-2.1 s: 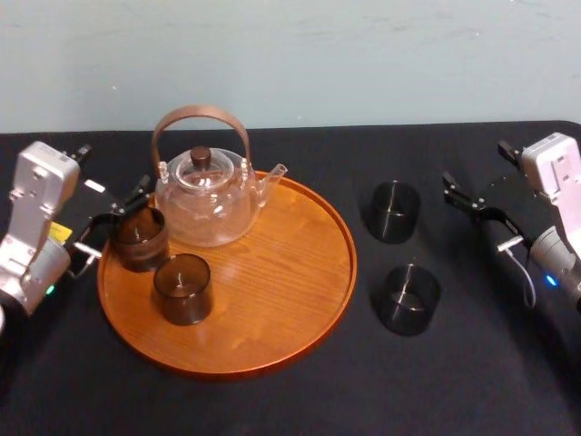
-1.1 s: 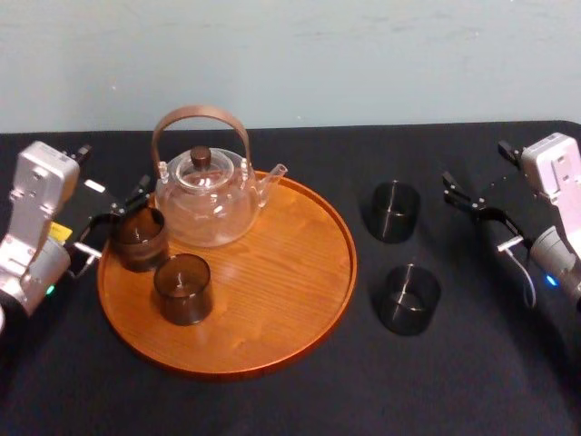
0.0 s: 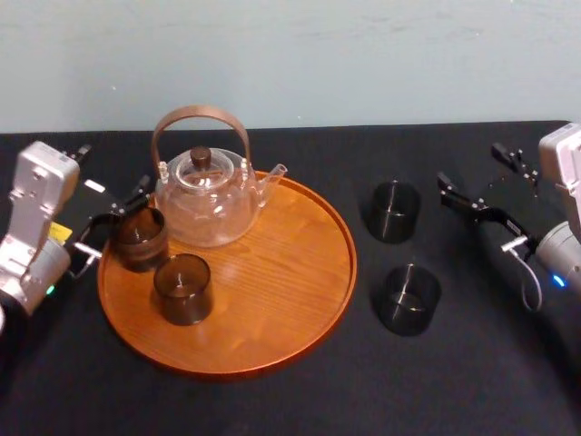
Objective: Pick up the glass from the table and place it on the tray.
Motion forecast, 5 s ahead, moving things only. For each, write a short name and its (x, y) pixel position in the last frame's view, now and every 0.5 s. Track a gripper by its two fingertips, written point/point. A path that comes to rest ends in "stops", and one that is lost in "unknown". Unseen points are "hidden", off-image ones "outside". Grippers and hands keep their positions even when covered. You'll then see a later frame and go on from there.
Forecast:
smoky brown glass cup: (409, 300) (409, 300) (409, 300) (409, 300) (409, 300) (409, 300) (409, 300) (409, 300) (409, 300) (410, 297) (411, 286)
robot's right gripper: (443, 174)/(494, 149) (440, 204)/(487, 173) (442, 245)/(482, 204) (443, 280)/(476, 232) (436, 309)/(464, 258) (431, 319)/(460, 273) (423, 321)/(451, 278) (410, 311)/(437, 272) (398, 310)/(423, 270) (394, 308)/(420, 267) (395, 306)/(418, 269)

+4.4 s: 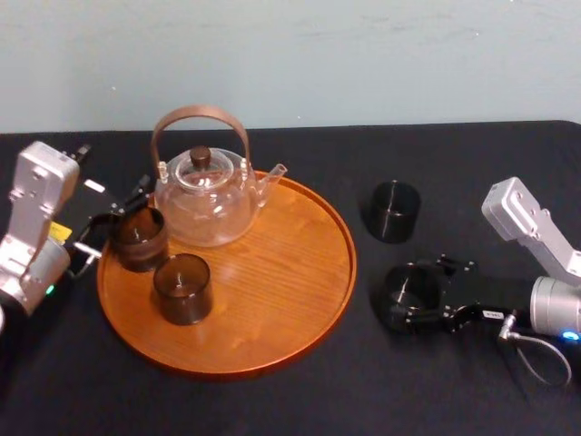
smoky brown glass cup: (409, 299) (410, 288) (411, 277) (404, 263) (365, 234) (319, 229) (301, 246) (291, 267) (284, 281) (284, 285) (283, 290)
robot's right gripper: (394, 308)/(420, 267) (395, 306)/(418, 269) (396, 306)/(419, 269) (392, 272)/(415, 232) (354, 242)/(375, 199) (304, 240)/(324, 195) (278, 261)/(296, 216) (271, 282)/(289, 238) (271, 294)/(289, 251) (269, 300)/(288, 258) (270, 303)/(288, 260)

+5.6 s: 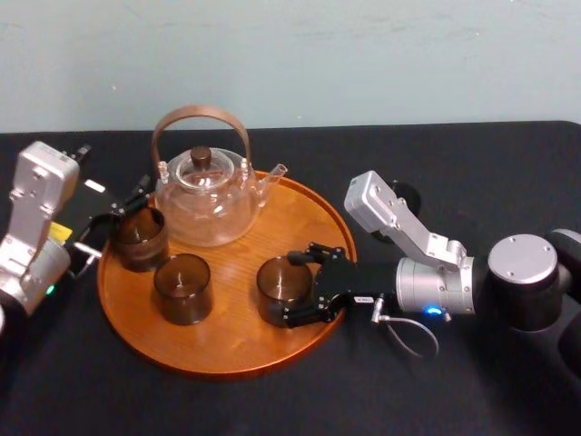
robot's right gripper: (270, 305)/(290, 258) (278, 303)/(298, 256) (319, 297)/(339, 248) (376, 258)/(406, 221) (411, 227)/(448, 202) (405, 228)/(443, 205) (392, 224)/(429, 202) (381, 218)/(417, 195) (376, 214)/(412, 191) stops

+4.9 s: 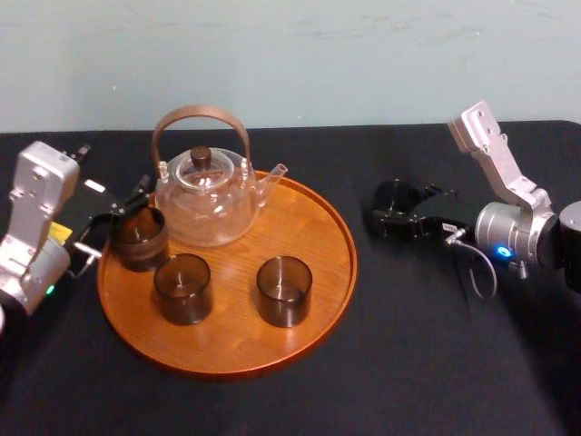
smoky brown glass cup: (396, 211) (376, 205) (355, 199) (335, 193) (319, 208) (306, 220) (304, 225) stops
robot's right gripper: (378, 212)/(411, 192) (379, 204)/(410, 182) (358, 191)/(386, 162) (317, 202)/(341, 169) (296, 215)/(320, 182) (291, 231)/(314, 198) (290, 235)/(313, 203) (290, 236)/(314, 204) (290, 239)/(316, 203) (291, 237)/(318, 201) (322, 238)/(349, 202)

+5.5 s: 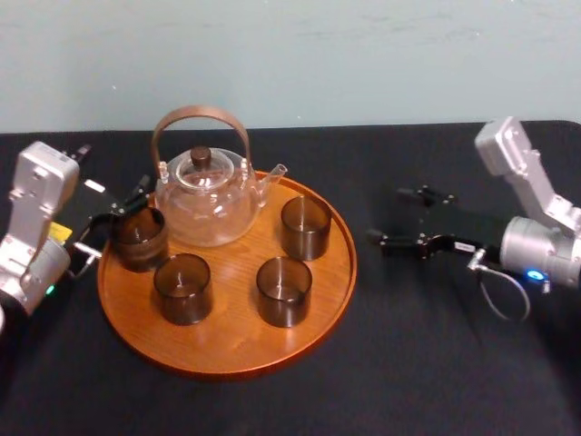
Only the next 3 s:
robot's right gripper: (369, 231)/(399, 195) (404, 192)/(445, 163) (425, 178)/(474, 156) (426, 191)/(474, 172) stops

